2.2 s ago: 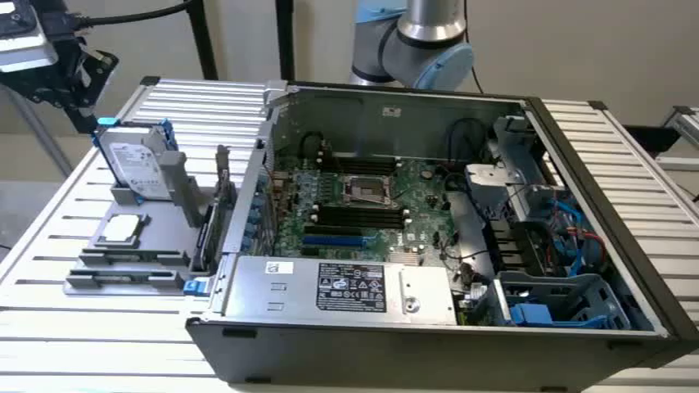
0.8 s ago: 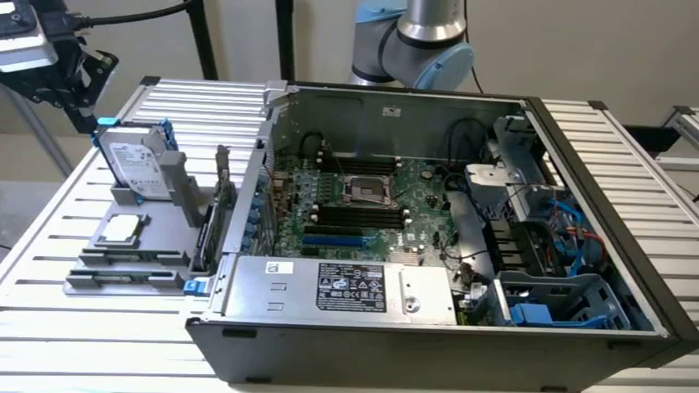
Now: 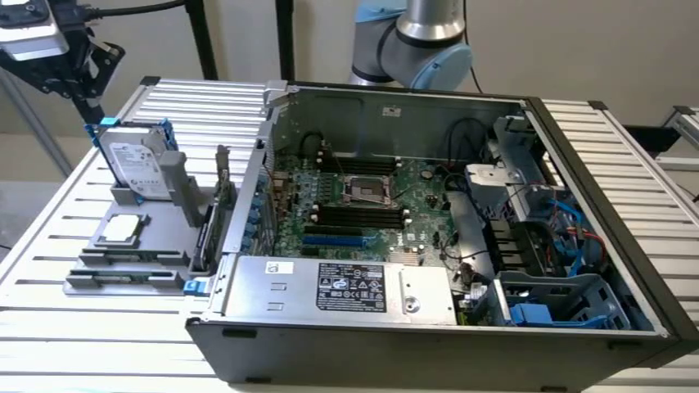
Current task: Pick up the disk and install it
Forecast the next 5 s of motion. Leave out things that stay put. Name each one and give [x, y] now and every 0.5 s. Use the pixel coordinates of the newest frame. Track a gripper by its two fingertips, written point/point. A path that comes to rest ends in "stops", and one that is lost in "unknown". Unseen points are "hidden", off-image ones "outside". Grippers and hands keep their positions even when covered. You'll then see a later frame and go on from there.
black two-finger gripper: [93, 122]/[99, 120] [95, 111]/[102, 109] [94, 103]/[101, 101] [90, 98]/[98, 95] [88, 95]/[96, 92] stops

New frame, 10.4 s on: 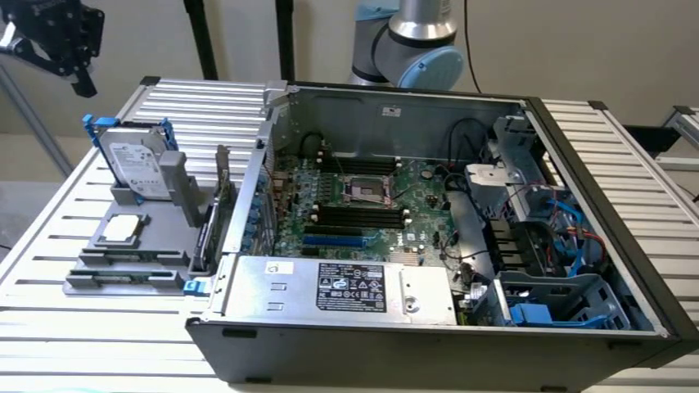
black two-finger gripper: [85, 96]/[90, 93] [86, 96]/[90, 93] [86, 96]/[90, 93] [86, 96]/[90, 93] [86, 96]/[90, 93] [86, 96]/[90, 93] [86, 97]/[91, 92] [84, 99]/[93, 91] [81, 101]/[95, 86] [76, 105]/[98, 81] [80, 110]/[101, 86]

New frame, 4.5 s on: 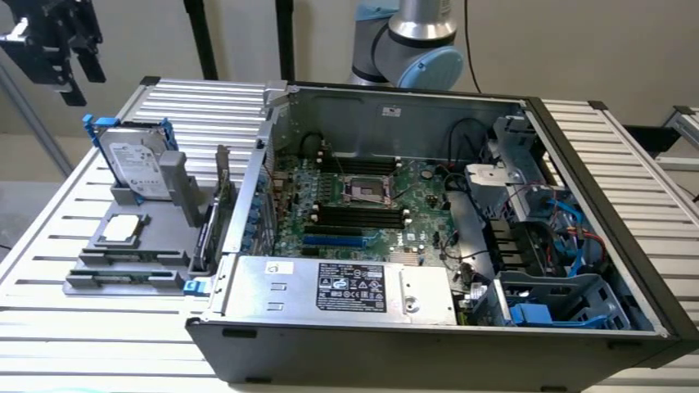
black two-finger gripper: [76, 105]/[98, 81] [80, 110]/[101, 86] [83, 116]/[104, 91] [87, 121]/[106, 96] [90, 127]/[109, 102] [93, 132]/[112, 107] [97, 138]/[114, 112] [100, 143]/[117, 117] [103, 148]/[120, 122] [105, 152]/[122, 127] [106, 156]/[123, 130]

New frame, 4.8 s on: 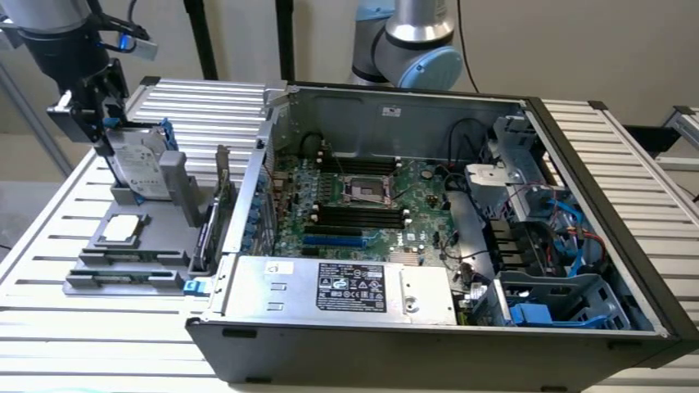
black two-finger gripper: [106, 155]/[123, 130] [106, 156]/[123, 131] [106, 156]/[123, 131] [107, 156]/[122, 133] [109, 155]/[121, 136] [111, 153]/[118, 141] stops

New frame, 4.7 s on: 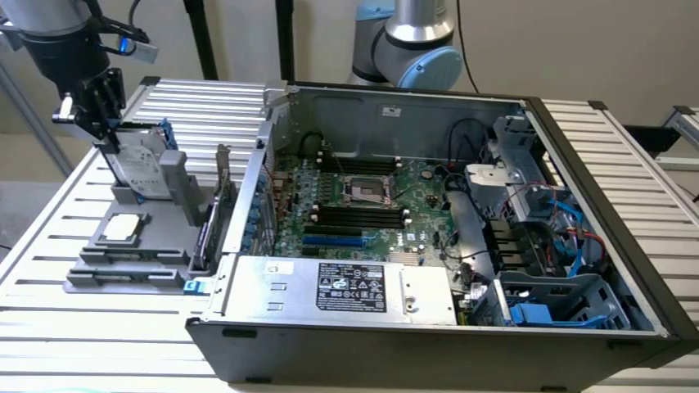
hard drive in blue caddy: [142, 162] [142, 161] [141, 160] [141, 160] [138, 150] [135, 139] [132, 128] [129, 117] [130, 105] [138, 91] [145, 77]
black two-finger gripper: [111, 153]/[117, 143] [111, 152]/[116, 142] [110, 151]/[116, 142] [109, 151]/[115, 141] [105, 141]/[111, 131] [100, 129]/[106, 119] [95, 117]/[101, 107] [90, 104]/[97, 95] [90, 91]/[97, 81] [98, 76]/[104, 66] [106, 60]/[111, 50]

